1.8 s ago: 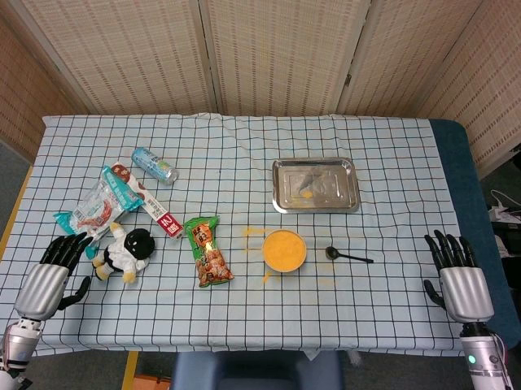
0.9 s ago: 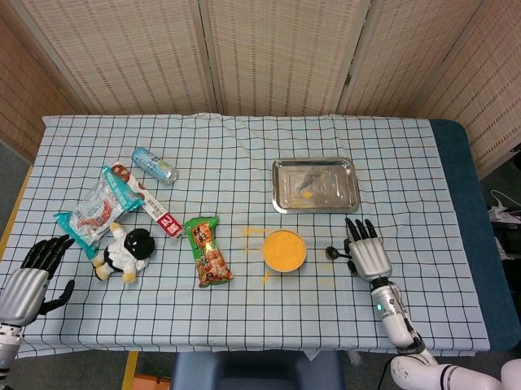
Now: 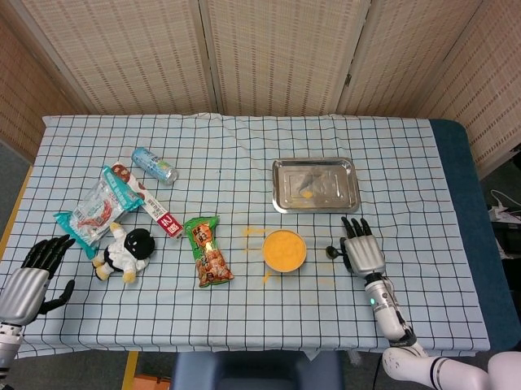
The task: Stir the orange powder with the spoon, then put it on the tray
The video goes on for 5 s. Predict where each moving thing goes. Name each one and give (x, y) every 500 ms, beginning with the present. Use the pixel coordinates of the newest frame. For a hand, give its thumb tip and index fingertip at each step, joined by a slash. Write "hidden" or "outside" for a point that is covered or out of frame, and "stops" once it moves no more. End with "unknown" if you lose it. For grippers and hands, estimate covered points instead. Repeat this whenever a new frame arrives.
black spoon: (348, 256) (346, 256) (335, 242) (313, 245) (296, 247) (295, 247) (296, 247) (295, 247) (295, 247) (294, 247) (292, 244)
right robot hand: (345, 256)/(343, 245) (344, 258)/(343, 248) (335, 245)/(333, 233) (314, 246)/(310, 235) (299, 248)/(293, 235) (311, 240)/(306, 226) (316, 237)/(311, 224) stops

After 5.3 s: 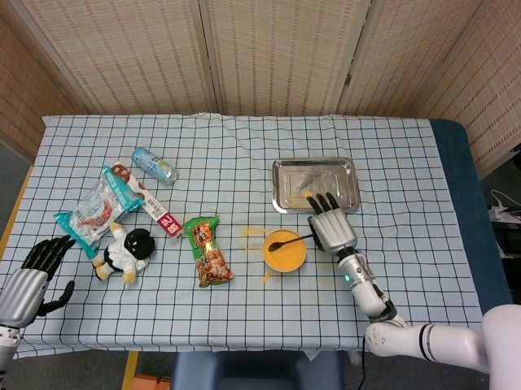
black spoon: (291, 241) (290, 235) (294, 238) (295, 241) (293, 237) (295, 242) (296, 243) (300, 249) (300, 251) (296, 245) (296, 245)
right robot hand: (314, 236)/(310, 225) (314, 230)/(309, 219) (316, 234)/(311, 222) (318, 238)/(313, 228) (317, 235)/(313, 224) (319, 241)/(315, 230) (321, 241)/(317, 231) (326, 246)/(322, 235) (324, 246)/(320, 235) (321, 240)/(317, 230) (320, 241)/(317, 230)

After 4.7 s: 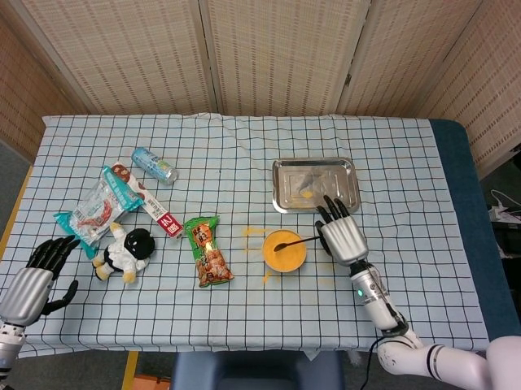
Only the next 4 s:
black spoon: (296, 242) (296, 248) (295, 250) (291, 239) (295, 234) (296, 241) (298, 230) (308, 205) (310, 195)
right robot hand: (321, 238)/(317, 228) (320, 242)/(316, 232) (318, 244)/(314, 233) (315, 236)/(312, 225) (320, 232)/(316, 221) (320, 241)/(317, 231) (324, 230)/(323, 220) (331, 208)/(331, 197) (329, 200)/(328, 185)

